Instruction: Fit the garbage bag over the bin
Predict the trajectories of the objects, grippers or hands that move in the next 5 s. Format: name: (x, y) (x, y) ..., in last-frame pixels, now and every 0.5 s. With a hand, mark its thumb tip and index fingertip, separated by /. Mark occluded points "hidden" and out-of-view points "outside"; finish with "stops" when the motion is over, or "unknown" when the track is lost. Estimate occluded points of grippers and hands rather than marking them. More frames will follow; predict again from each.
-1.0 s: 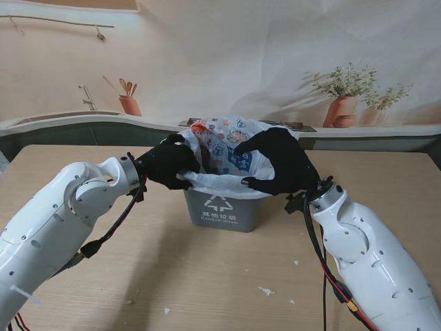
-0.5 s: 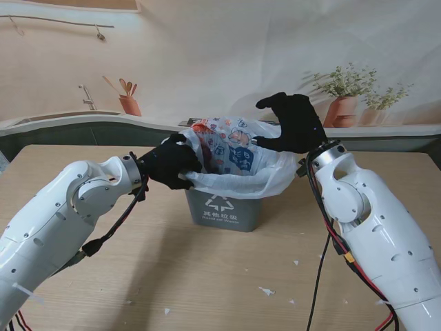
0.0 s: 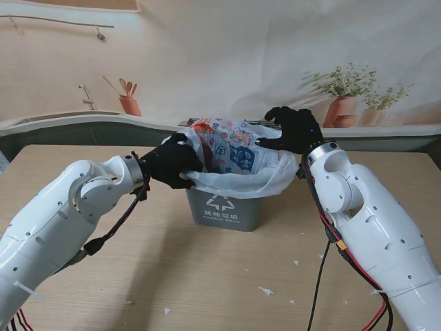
left hand: (193, 184)/(203, 168) (194, 184)/(203, 168) (194, 184)/(204, 168) (194, 183)/(204, 168) (193, 184)/(203, 168) (193, 186)/(203, 169) (192, 186)/(202, 170) (189, 186)/(202, 172) (190, 185)/(203, 172) (197, 194)/(210, 163) (206, 184)/(215, 140)
right hand: (256, 142)/(265, 117) (269, 138)/(272, 127) (274, 135)/(272, 128) (276, 144)/(275, 136) (275, 155)/(275, 141) (274, 143)/(276, 127) (271, 141)/(274, 123) (274, 142)/(279, 126) (282, 136)/(285, 119) (282, 136)/(284, 117) (280, 137)/(281, 117)

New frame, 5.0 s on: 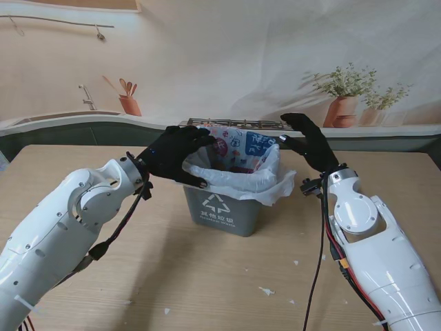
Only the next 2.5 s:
left hand: (206, 184)/(215, 140) (207, 178)/(213, 130) (204, 190)/(201, 143) (212, 206)/(205, 166) (217, 211)/(209, 173) (218, 211)/(211, 173)
right hand: (280, 137)/(281, 117) (287, 144)/(283, 117) (301, 172)/(294, 140) (300, 201)/(290, 171) (300, 211)/(290, 183) (304, 212)/(295, 183)

